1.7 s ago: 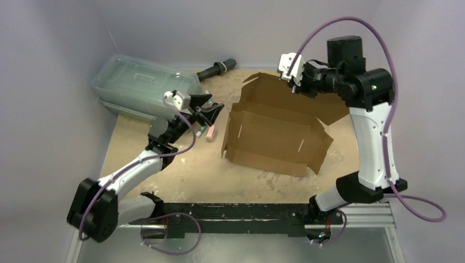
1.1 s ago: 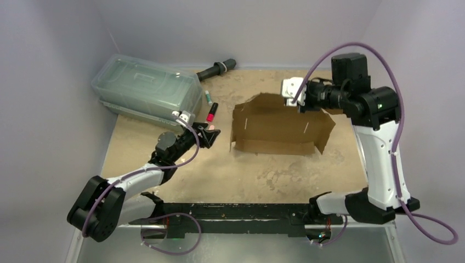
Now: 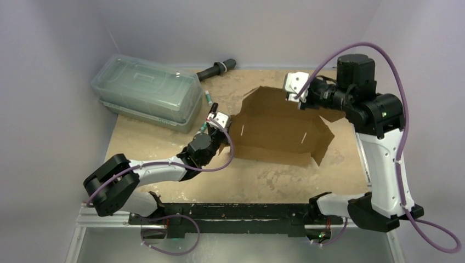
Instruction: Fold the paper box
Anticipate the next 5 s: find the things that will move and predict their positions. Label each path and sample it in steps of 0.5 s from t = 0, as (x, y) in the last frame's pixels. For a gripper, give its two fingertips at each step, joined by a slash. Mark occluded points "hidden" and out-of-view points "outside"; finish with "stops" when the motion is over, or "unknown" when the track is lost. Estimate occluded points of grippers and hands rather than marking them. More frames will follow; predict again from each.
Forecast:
brown cardboard box: (280, 126) (272, 122) (268, 116) (267, 116) (268, 118) (271, 118) (273, 117) (275, 116) (276, 115) (275, 113) (275, 110)
robot's left gripper: (230, 120)/(230, 120) (227, 112)/(227, 113) (217, 127)/(229, 135) (197, 121)/(212, 126) (197, 121)/(211, 127) (216, 114)/(227, 124) (224, 113)/(233, 124) (228, 111)/(237, 122) (229, 113)/(240, 123) stops
robot's right gripper: (292, 90)/(292, 89) (285, 108)/(285, 107) (282, 113)/(282, 112) (281, 117)/(281, 117) (282, 121)/(282, 121) (282, 121)/(282, 121) (281, 121)/(281, 120) (280, 121)/(280, 121) (278, 121)/(278, 121) (275, 120)/(275, 119) (273, 117)/(273, 116)

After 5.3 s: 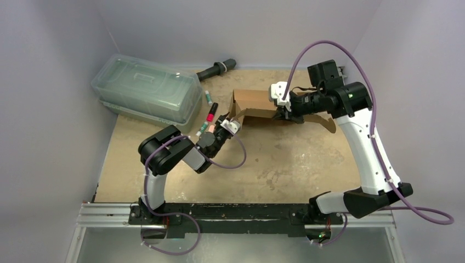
brown cardboard box: (275, 108) (275, 109) (274, 113) (271, 126) (268, 137) (268, 137) (268, 137) (271, 139) (273, 137) stops
robot's left gripper: (231, 112)/(238, 117) (233, 110)/(233, 111) (228, 110)/(229, 111) (233, 116)/(233, 116) (229, 139)/(230, 139) (231, 137)/(233, 138) (228, 142)/(229, 142) (225, 142)/(231, 143) (226, 140)/(236, 142) (235, 137)/(236, 137) (231, 140)/(232, 140)
robot's right gripper: (272, 118)/(272, 117) (272, 121)/(272, 120) (272, 108)/(272, 108) (269, 92)/(270, 92) (260, 115)/(260, 114) (261, 117)/(261, 117) (261, 117)/(261, 117) (258, 118)/(261, 111) (258, 117)/(262, 107) (258, 116)/(263, 105) (293, 86)/(305, 74)

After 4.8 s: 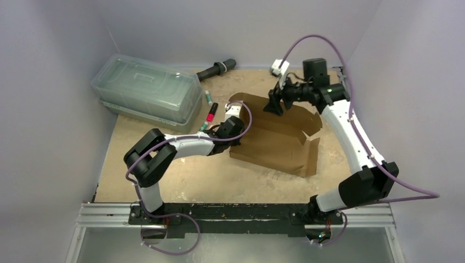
brown cardboard box: (275, 134) (270, 134) (269, 129) (268, 124) (267, 120) (266, 118) (265, 117) (266, 117) (268, 117) stops
robot's left gripper: (235, 136)/(235, 136) (232, 142)/(232, 142) (230, 143)/(231, 143) (228, 143)/(229, 143) (230, 142)/(230, 142) (230, 141)/(231, 141) (230, 141)/(231, 140) (233, 140)/(234, 140) (235, 143)/(243, 143) (242, 130)/(252, 133) (238, 136)/(243, 137)
robot's right gripper: (265, 108)/(272, 95) (302, 107)/(315, 96) (321, 123)/(336, 117) (295, 111)/(303, 102) (291, 88)/(295, 87) (318, 102)/(336, 97) (309, 135)/(319, 134) (315, 126)/(316, 126) (317, 124)/(317, 124) stops

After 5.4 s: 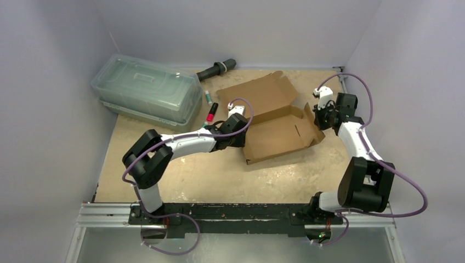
brown cardboard box: (270, 117) (270, 116) (265, 119) (271, 127) (277, 132) (273, 128) (268, 123) (266, 120) (264, 118) stops
robot's right gripper: (316, 122)/(316, 122) (314, 119)/(314, 119) (296, 123)/(297, 123) (289, 130)/(293, 127) (293, 135)/(298, 131) (317, 127)/(333, 123) (315, 142)/(318, 142) (306, 127)/(306, 127) (300, 126)/(300, 126) (289, 128)/(289, 127) (295, 125)/(296, 125)

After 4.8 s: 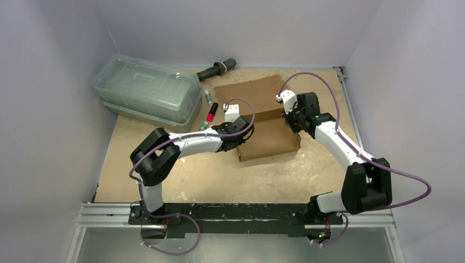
robot's right gripper: (292, 125)/(293, 124) (294, 127)/(295, 126) (286, 130)/(290, 127) (287, 133)/(293, 129) (284, 137)/(292, 132) (289, 134)/(290, 134) (295, 133)/(297, 132) (294, 135)/(306, 128) (289, 140)/(300, 135) (298, 133)/(298, 133) (295, 133)/(300, 130)

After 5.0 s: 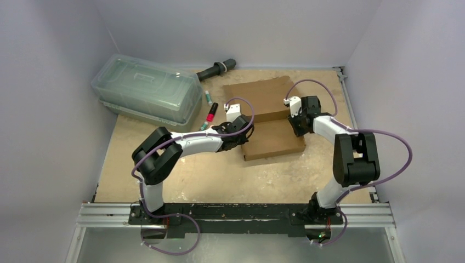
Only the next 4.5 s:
robot's left gripper: (241, 137)/(242, 137) (240, 137)/(241, 137) (239, 137)/(243, 136) (236, 132)/(244, 132) (238, 136)/(239, 136) (236, 134)/(240, 134) (236, 130)/(243, 130) (228, 121)/(239, 121) (231, 117)/(240, 117) (227, 120)/(237, 120)
robot's right gripper: (296, 133)/(299, 131) (293, 131)/(300, 126) (291, 132)/(303, 126) (290, 134)/(302, 127) (290, 134)/(301, 128) (289, 134)/(301, 127) (289, 134)/(303, 126) (297, 120)/(313, 115) (294, 101)/(308, 103) (296, 102)/(299, 103)

